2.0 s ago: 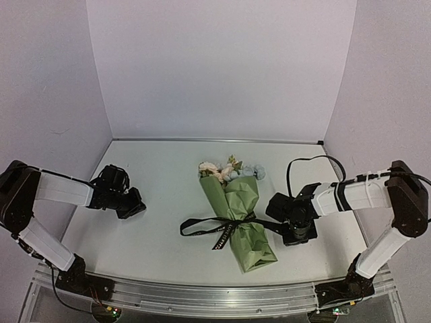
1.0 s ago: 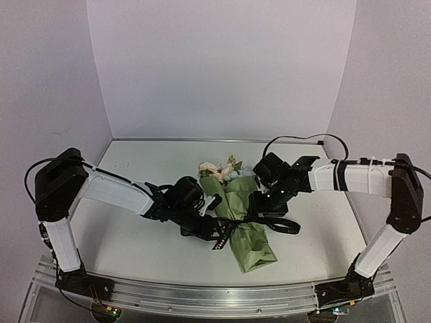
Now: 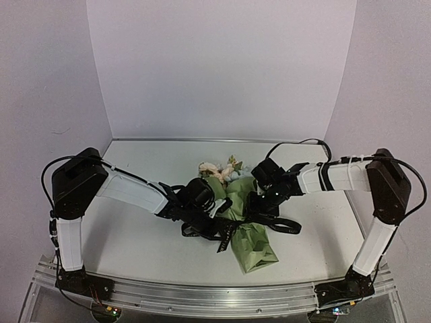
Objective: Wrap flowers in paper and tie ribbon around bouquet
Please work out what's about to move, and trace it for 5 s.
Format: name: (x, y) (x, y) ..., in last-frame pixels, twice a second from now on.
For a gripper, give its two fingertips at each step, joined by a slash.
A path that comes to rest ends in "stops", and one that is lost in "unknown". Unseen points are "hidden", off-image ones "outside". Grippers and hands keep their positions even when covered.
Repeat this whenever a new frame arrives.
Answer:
flower bouquet in green paper: (238, 211) (240, 212) (239, 212) (239, 212) (238, 212) (233, 213) (229, 214) (227, 214) stops
black ribbon with gold lettering: (240, 226) (239, 226) (237, 226) (234, 225) (229, 226) (221, 227) (215, 227) stops
left gripper: (224, 236)/(230, 226) (222, 233)/(224, 229) (216, 233)/(218, 229) (209, 234)/(211, 230) (202, 236)/(204, 232) (192, 234)/(194, 231) (185, 232)/(187, 229) (181, 231)/(183, 227) (176, 229)/(179, 225) (170, 227)/(175, 222) (164, 225)/(171, 219)
right gripper: (249, 217)/(245, 212) (246, 219)/(245, 216) (249, 218)/(248, 215) (250, 217)/(249, 215) (251, 216)/(250, 214) (256, 215)/(253, 211) (260, 222)/(257, 218) (258, 225)/(254, 221) (259, 227)/(255, 222) (262, 231)/(259, 224) (265, 235)/(262, 226)

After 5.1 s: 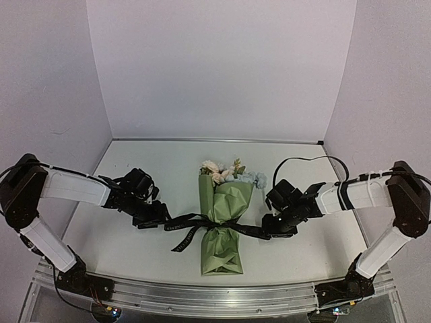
left gripper: (164, 225)/(170, 219) (166, 228)/(169, 221) (161, 221)/(164, 217) (153, 217)/(155, 214) (149, 215)/(152, 212) (156, 213)/(164, 209) (179, 239)/(186, 229) (190, 245)/(195, 234) (192, 245)/(201, 229) (194, 247)/(203, 229) (195, 249)/(203, 230)
right gripper: (265, 236)/(263, 227) (265, 236)/(263, 229) (273, 232)/(272, 228) (270, 234)/(269, 230) (269, 235)/(268, 230) (274, 236)/(272, 227) (275, 228)/(273, 221) (279, 232)/(274, 228) (253, 220)/(247, 219) (245, 218)/(239, 215) (244, 220)/(238, 215)

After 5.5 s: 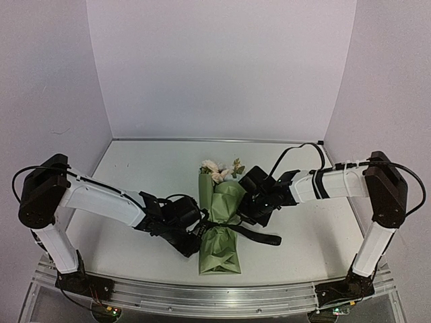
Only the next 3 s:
left gripper: (196, 251)/(203, 231) (200, 243)/(204, 233) (198, 238)/(200, 235) (186, 236)/(188, 233) (179, 231)/(181, 226) (174, 199)/(178, 194) (168, 167)/(175, 161)
right gripper: (242, 221)/(238, 214) (242, 220)/(239, 216) (243, 220)/(241, 217) (249, 219)/(246, 216) (258, 216)/(256, 213) (271, 203)/(267, 198) (285, 189)/(279, 183)

